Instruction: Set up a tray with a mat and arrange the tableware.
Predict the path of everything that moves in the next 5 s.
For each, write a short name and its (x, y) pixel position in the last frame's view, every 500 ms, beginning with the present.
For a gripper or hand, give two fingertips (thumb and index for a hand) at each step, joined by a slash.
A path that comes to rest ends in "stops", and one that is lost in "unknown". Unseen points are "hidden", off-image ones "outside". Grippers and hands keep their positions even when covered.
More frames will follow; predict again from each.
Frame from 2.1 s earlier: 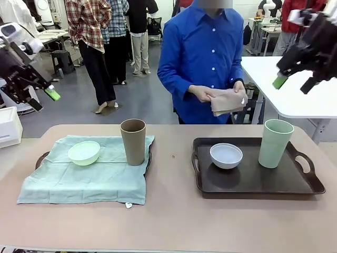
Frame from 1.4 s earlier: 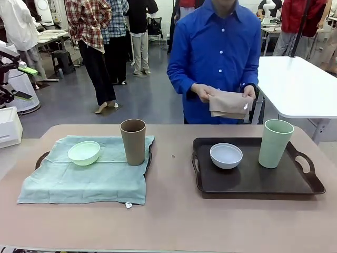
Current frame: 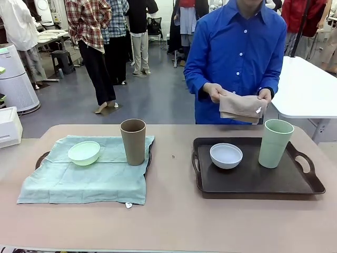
beige cloth mat: (242, 108) (238, 106) (233, 98) (231, 100) (229, 103) (230, 105) (228, 106) (228, 105) (226, 105) (225, 103) (223, 99)
hand on the left: (226, 95)/(222, 99) (224, 91)/(220, 96) (223, 77)/(223, 83) (225, 76)/(225, 84) (228, 74)/(227, 85) (229, 76)/(227, 86) (225, 81)/(224, 86) (228, 81)/(227, 85) (213, 80)/(214, 85) (205, 79)/(206, 84) (207, 70)/(207, 75)
hand on the right: (259, 98)/(263, 101) (253, 99)/(258, 103) (242, 102)/(245, 108) (238, 93)/(240, 99) (233, 85)/(236, 89) (228, 80)/(231, 85) (225, 81)/(229, 85) (232, 80)/(235, 84) (252, 79)/(255, 84) (268, 80)/(269, 86) (264, 89)/(264, 97)
robot's left gripper: (2, 73)/(4, 98) (3, 71)/(4, 96) (3, 71)/(4, 96) (6, 71)/(7, 95) (38, 55)/(34, 73) (89, 67)/(80, 69) (134, 77)/(125, 68) (143, 79)/(134, 70) (159, 78)/(148, 70) (193, 90)/(178, 85) (206, 100)/(191, 95)
robot's right gripper: outside outside outside outside outside outside outside/(324, 95) outside/(322, 95) outside/(324, 86) (326, 89)/(318, 92) (299, 99)/(306, 102)

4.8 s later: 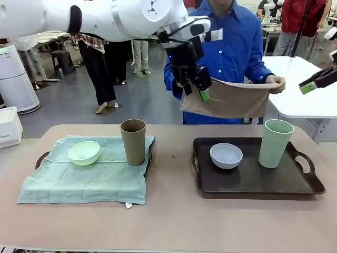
beige cloth mat: (226, 99) (217, 99) (214, 100) (220, 102) (223, 104) (220, 105) (219, 105) (220, 106) (222, 106) (226, 109) (229, 109)
hand on the left: (204, 77)/(205, 82) (210, 58)/(211, 65) (226, 61)/(224, 67) (230, 68)/(226, 73) (229, 69)/(225, 78) (226, 73)/(222, 80) (224, 75)/(222, 81) (225, 77)/(222, 82) (225, 78)/(222, 83) (210, 81)/(210, 86) (198, 81)/(199, 86)
hand on the right: (273, 80)/(272, 87) (250, 104)/(253, 112) (231, 79)/(231, 85) (229, 73)/(227, 77) (231, 73)/(230, 78) (227, 75)/(227, 80) (227, 76)/(227, 81) (226, 77)/(227, 82) (228, 80)/(230, 84) (245, 79)/(247, 84) (258, 77)/(260, 82)
robot's left gripper: (205, 99)/(190, 94) (206, 97)/(191, 93) (206, 99)/(191, 94) (207, 100)/(191, 96) (213, 111)/(191, 110) (206, 119)/(185, 119) (209, 124)/(188, 123) (210, 123)/(190, 123) (212, 123)/(192, 122) (212, 123)/(192, 123) (220, 134)/(199, 135)
robot's right gripper: (301, 87)/(302, 91) (308, 107)/(317, 109) (302, 103)/(311, 105) (307, 107)/(325, 118) (304, 122)/(323, 137) (288, 121)/(306, 133) (281, 124)/(297, 133) (278, 125)/(295, 134) (282, 131)/(300, 138) (282, 130)/(300, 138) (274, 133)/(288, 142)

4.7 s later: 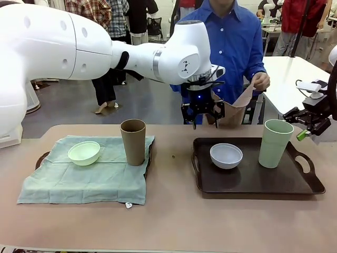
beige cloth mat: (228, 110) (229, 108) (231, 107) (226, 101) (222, 93) (221, 101) (223, 108) (227, 115) (236, 122) (245, 128) (252, 141)
pale blue bowl: (226, 156) (226, 156) (226, 156) (226, 156) (226, 156) (226, 156) (227, 155) (229, 148) (232, 132) (235, 117) (237, 111)
tall green cup: (275, 143) (270, 143) (264, 143) (264, 143) (263, 144) (262, 143) (261, 143) (270, 139) (289, 127) (309, 115) (321, 110)
hand on the left: (203, 83)/(203, 87) (195, 80)/(196, 85) (188, 77)/(189, 82) (184, 66)/(187, 72) (182, 56)/(185, 64) (184, 66)/(183, 71) (191, 81)/(189, 86) (193, 102)/(191, 107) (194, 113)/(191, 118) (195, 125)/(191, 129) (198, 144)/(197, 149)
hand on the right: (253, 79)/(255, 84) (260, 76)/(263, 81) (267, 73)/(271, 78) (267, 64)/(269, 68) (271, 54)/(270, 59) (268, 65)/(267, 70) (265, 83)/(266, 87) (271, 104)/(275, 106) (288, 113)/(291, 116) (304, 122)/(307, 126) (321, 139)/(325, 146)
robot's left gripper: (216, 126)/(196, 128) (219, 138)/(199, 139) (217, 148)/(197, 149) (220, 149)/(200, 150) (220, 155)/(200, 155) (219, 157)/(201, 157) (218, 158)/(207, 158) (216, 154)/(215, 154) (219, 138)/(217, 138) (218, 118)/(217, 118) (220, 111)/(219, 111)
robot's right gripper: (280, 130)/(298, 139) (269, 136)/(283, 146) (261, 139)/(277, 149) (263, 148)/(280, 158) (257, 146)/(273, 158) (252, 143)/(267, 155) (254, 150)/(258, 153) (256, 147)/(265, 155) (270, 133)/(285, 146) (295, 114)/(312, 131) (312, 110)/(334, 130)

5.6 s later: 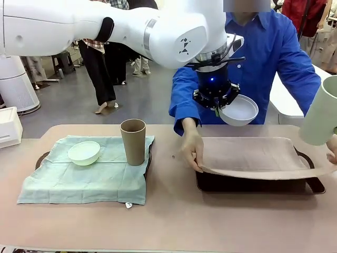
beige cloth mat: (255, 158) (255, 173) (256, 177) stops
pale blue bowl: (238, 110) (239, 109) (239, 109) (239, 110) (238, 111) (238, 112) (234, 129) (232, 136) (230, 144) (228, 146) (228, 152)
tall green cup: (327, 110) (327, 110) (327, 110) (327, 110) (326, 111) (325, 111) (301, 120) (289, 128) (286, 135) (284, 138) (280, 144)
hand on the left: (201, 166)/(202, 172) (196, 163)/(192, 174) (187, 141)/(184, 147) (195, 130)/(191, 133) (204, 121)/(200, 124) (212, 112)/(209, 115) (206, 112)/(203, 117) (201, 113)/(198, 118) (194, 115)/(192, 120) (187, 121)/(183, 125) (178, 125)/(175, 129)
hand on the right: (328, 156)/(334, 164) (316, 164)/(324, 175) (294, 140)/(303, 147) (277, 132)/(283, 134) (261, 120)/(266, 124) (246, 109)/(248, 114) (251, 117)/(254, 121) (244, 118)/(247, 122) (230, 118)/(233, 122) (231, 122)/(234, 125) (235, 124)/(238, 129)
robot's left gripper: (220, 114)/(219, 114) (221, 113)/(220, 113) (221, 113)/(219, 113) (221, 113)/(219, 113) (221, 113)/(219, 113) (220, 115)/(219, 115) (218, 131)/(217, 131) (217, 139)/(216, 139) (214, 148)/(213, 148) (214, 148)/(213, 148) (213, 155)/(212, 155)
robot's right gripper: (312, 110)/(334, 130) (312, 110)/(334, 130) (312, 110)/(334, 130) (312, 110)/(334, 130) (312, 110)/(334, 130) (310, 111)/(332, 131) (284, 121)/(300, 139) (276, 128)/(290, 143) (274, 137)/(286, 151) (274, 138)/(286, 151) (271, 144)/(283, 157)

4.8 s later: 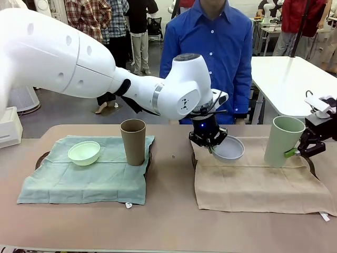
pale blue bowl: (227, 149) (228, 155) stops
tall green cup: (283, 141) (278, 146) stops
robot's left gripper: (214, 151)/(213, 151) (219, 156)/(211, 157) (222, 157)/(210, 158) (226, 151)/(204, 152) (213, 144)/(189, 143) (178, 128)/(155, 123) (145, 109)/(120, 102) (145, 111)/(121, 104) (146, 110)/(121, 103) (146, 110)/(122, 103) (131, 103)/(110, 103)
robot's right gripper: (273, 141)/(285, 154) (268, 146)/(281, 160) (272, 144)/(284, 159) (287, 141)/(297, 155) (319, 144)/(323, 154) outside/(330, 134) outside/(322, 118) outside/(323, 120) outside/(322, 120) outside/(322, 120) outside/(336, 120)

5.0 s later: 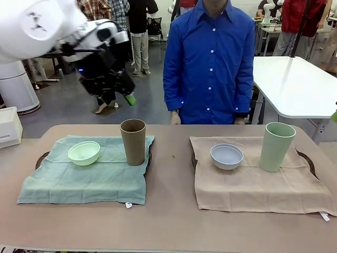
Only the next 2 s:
robot's left gripper: (131, 103)/(110, 103) (77, 82)/(65, 99) (41, 69)/(42, 98) (21, 65)/(28, 96) (23, 68)/(29, 99)
robot's right gripper: outside/(336, 120) outside outside outside outside

